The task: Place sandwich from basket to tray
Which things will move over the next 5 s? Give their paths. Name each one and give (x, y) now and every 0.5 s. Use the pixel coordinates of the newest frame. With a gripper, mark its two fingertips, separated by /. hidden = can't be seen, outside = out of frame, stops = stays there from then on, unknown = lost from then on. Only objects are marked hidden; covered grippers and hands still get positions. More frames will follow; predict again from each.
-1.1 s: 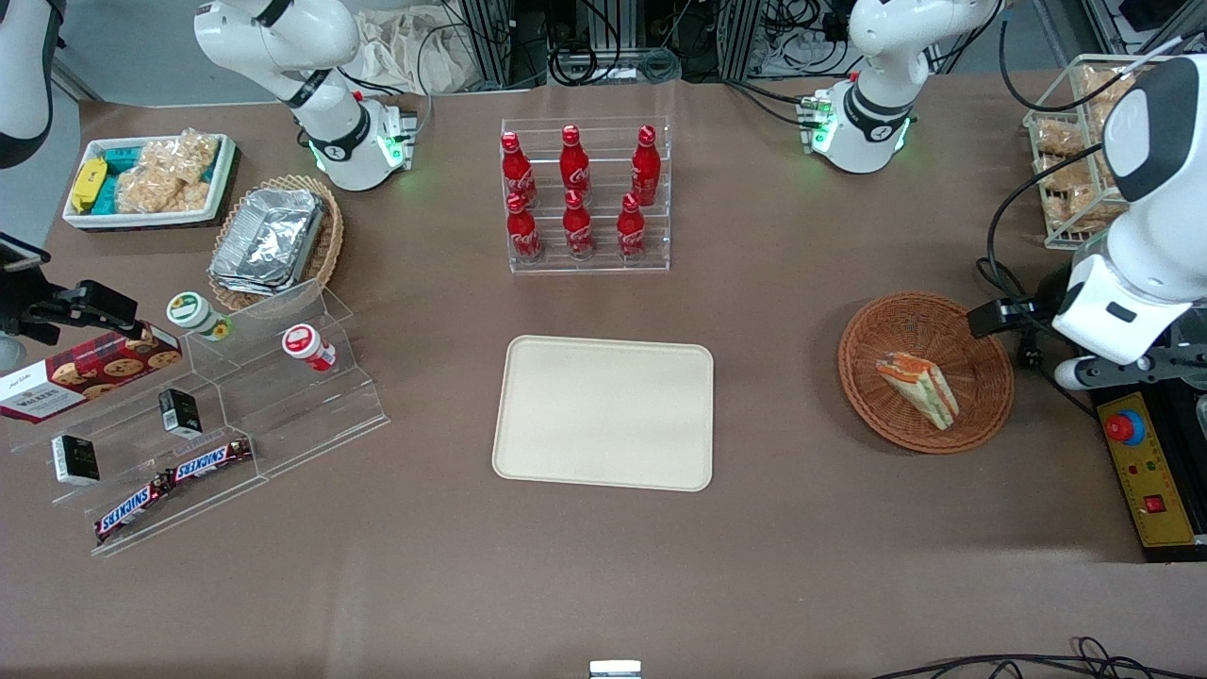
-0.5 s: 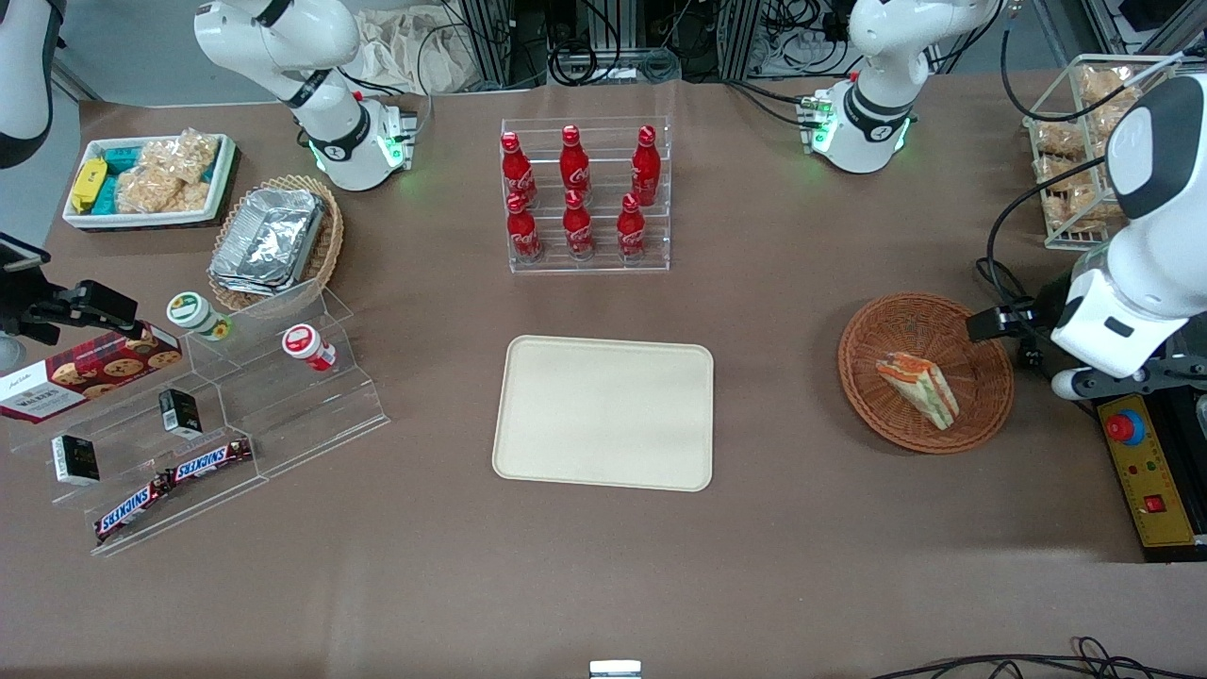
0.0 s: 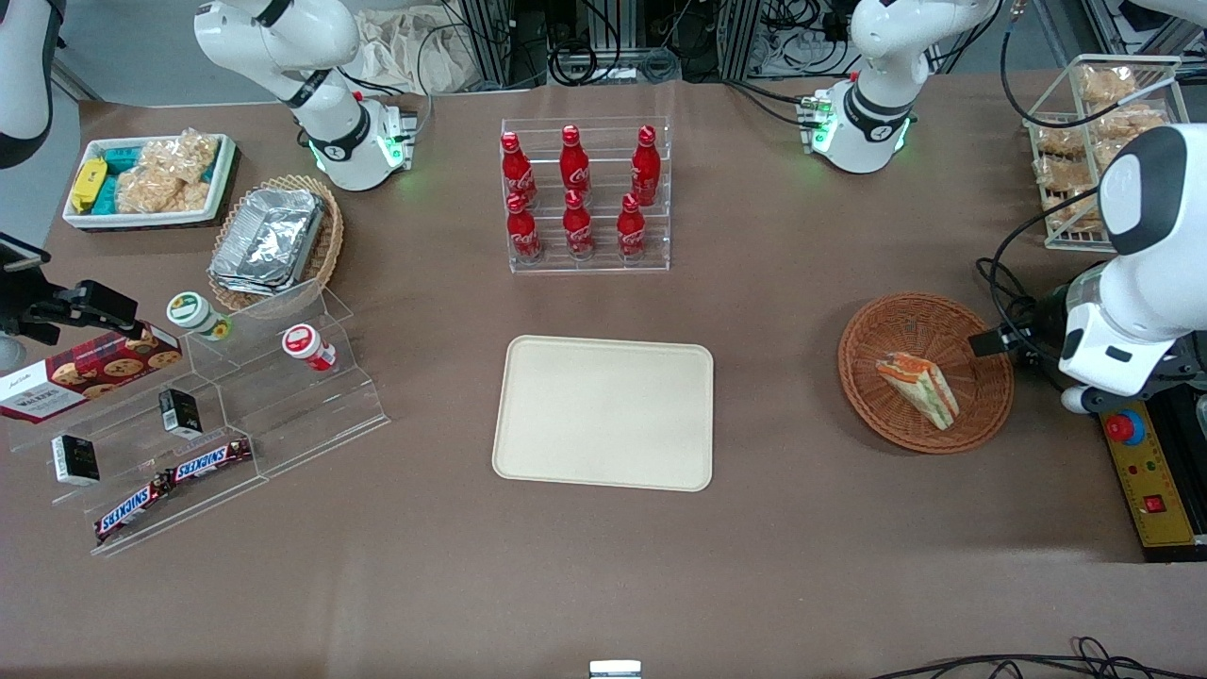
wrapped triangular sandwich: (918, 389) (918, 389) (918, 389) (918, 389) (918, 389) (918, 389) (923, 387) (944, 377) (926, 372) hidden hidden
gripper: (979, 354)/(1038, 332) (945, 383)/(988, 351) (942, 396)/(973, 361) (932, 403)/(959, 366) (924, 406)/(949, 368) (916, 406)/(938, 373) (922, 395)/(928, 387) (951, 382)/(959, 374) (912, 369)/(921, 363) (746, 371)/(755, 369) (662, 386)/(670, 384)

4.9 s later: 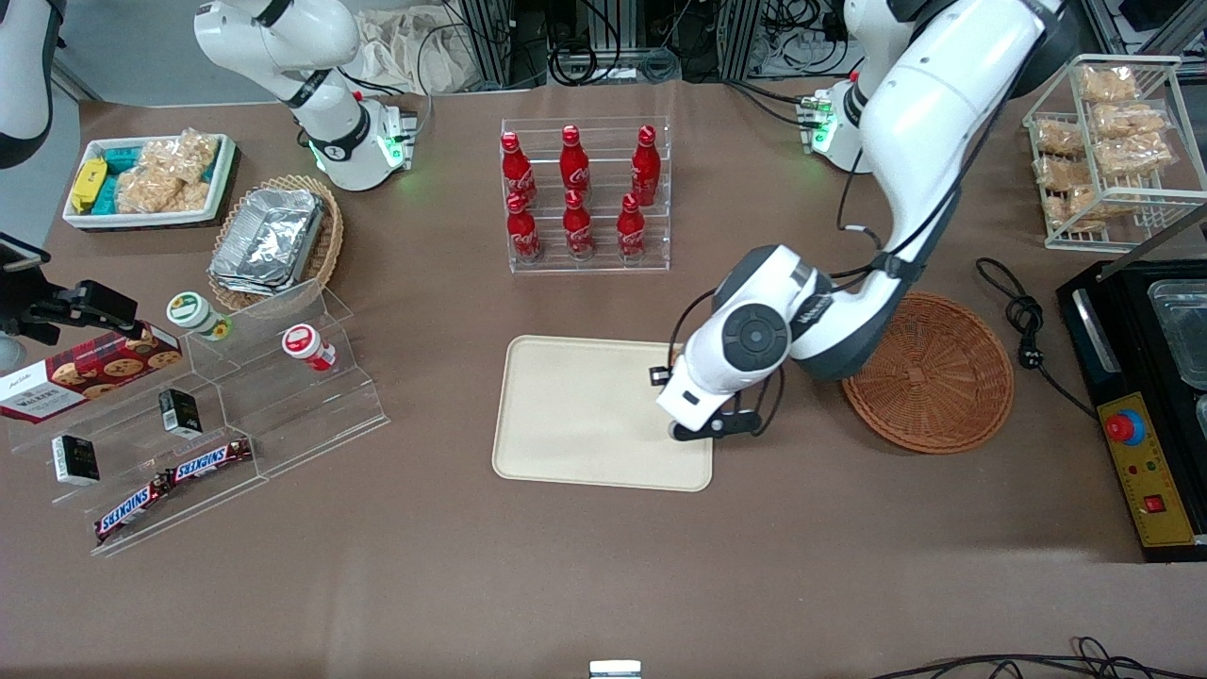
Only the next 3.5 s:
gripper: (677, 384)/(685, 382) (667, 398)/(675, 397) (657, 410)/(692, 407) (746, 406)/(805, 392) (847, 384)/(909, 358) (872, 363)/(936, 345) (905, 367)/(972, 357) (931, 355)/(1000, 347)

